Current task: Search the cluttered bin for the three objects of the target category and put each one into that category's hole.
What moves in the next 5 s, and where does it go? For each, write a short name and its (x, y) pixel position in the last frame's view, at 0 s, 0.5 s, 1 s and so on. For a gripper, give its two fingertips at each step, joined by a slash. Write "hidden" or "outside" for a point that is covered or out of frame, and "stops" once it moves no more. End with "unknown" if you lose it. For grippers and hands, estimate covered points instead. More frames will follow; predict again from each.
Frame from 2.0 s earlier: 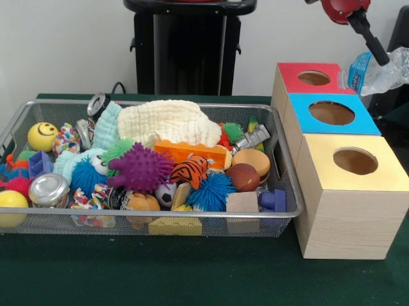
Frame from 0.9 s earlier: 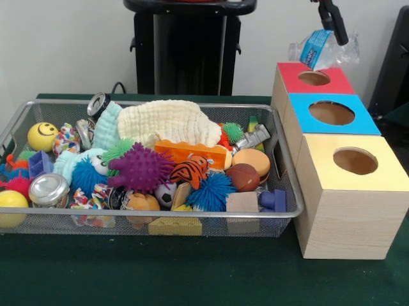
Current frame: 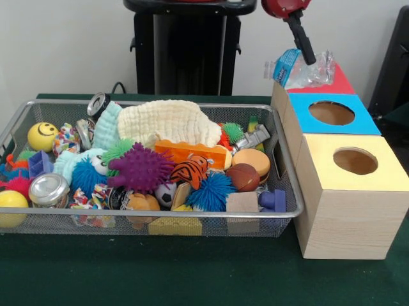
crushed clear plastic bottle with blue label: (302, 69) (333, 80) (371, 78) (405, 54) (406, 48) (387, 71) (354, 88) (333, 100) (346, 92) (374, 82) (378, 86)
gripper: (305, 61)/(303, 60) (336, 73)/(334, 72) (368, 73)/(366, 72) outside outside (394, 61)/(391, 61) (353, 82)/(351, 81) (331, 96)/(329, 95) (342, 86)/(339, 85) (377, 74)/(374, 74) (380, 80)/(377, 80)

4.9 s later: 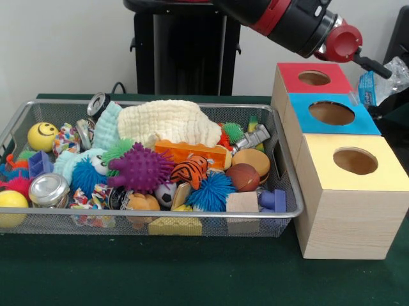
crushed clear plastic bottle with blue label: (382, 84) (365, 94) (360, 91) (359, 78) (349, 76) (341, 75) (346, 77) (362, 81) (371, 88) (369, 97) (363, 101)
gripper: (382, 78)/(379, 77) (366, 88)/(363, 87) (358, 86)/(356, 85) (358, 74)/(356, 73) (354, 70)/(351, 69) (338, 70)/(336, 69) (345, 72)/(342, 71) (363, 74)/(360, 73) (371, 84)/(367, 82) (369, 94)/(366, 93) (362, 97)/(359, 95)

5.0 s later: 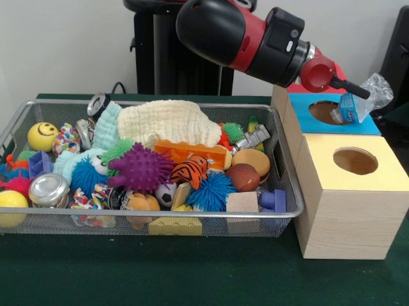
crushed clear plastic bottle with blue label: (363, 101) (357, 99) (350, 97) (346, 97) (346, 99) hidden hidden hidden hidden hidden hidden
gripper: (362, 97)/(359, 95) (356, 95)/(354, 94) (349, 94)/(347, 92) (345, 94)/(343, 92) (347, 96)/(339, 91) (347, 96)/(339, 91) (351, 73)/(338, 71) (236, 60)/(215, 55) (59, 68)/(34, 55) (56, 107)/(31, 97) (138, 119)/(112, 114)

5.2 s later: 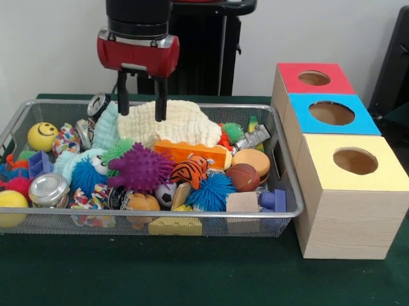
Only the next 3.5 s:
gripper: (150, 118)/(123, 114) (142, 116)/(114, 111) (111, 110)/(83, 104) (111, 86)/(83, 81) (108, 79)/(84, 74) (129, 97)/(107, 94) (162, 104)/(141, 102) (171, 110)/(151, 109)

